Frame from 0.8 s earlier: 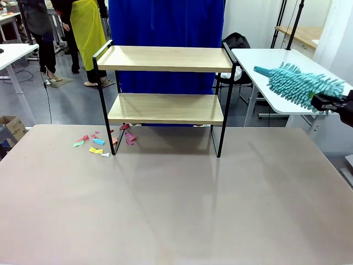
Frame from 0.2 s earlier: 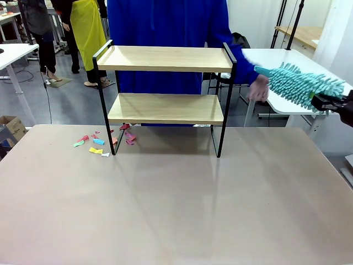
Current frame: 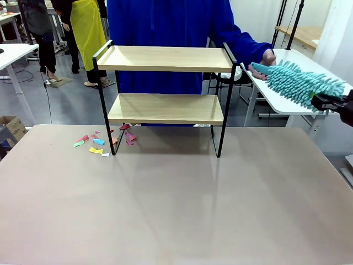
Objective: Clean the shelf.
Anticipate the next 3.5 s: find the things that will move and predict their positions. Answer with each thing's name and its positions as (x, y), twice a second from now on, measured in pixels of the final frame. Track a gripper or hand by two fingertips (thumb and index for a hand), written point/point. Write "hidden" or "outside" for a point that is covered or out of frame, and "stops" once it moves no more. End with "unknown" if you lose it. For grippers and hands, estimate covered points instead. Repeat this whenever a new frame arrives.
human hand: (268, 66)/(259, 78) (271, 68)/(261, 79) (272, 68)/(262, 80) (271, 67)/(262, 78) (271, 67)/(263, 78) (274, 66)/(264, 78) (274, 67)/(266, 79) (274, 71)/(267, 83)
robot's right gripper: (315, 94)/(311, 94) (318, 94)/(309, 94) (322, 94)/(307, 94) (352, 70)/(331, 65) outside outside stops

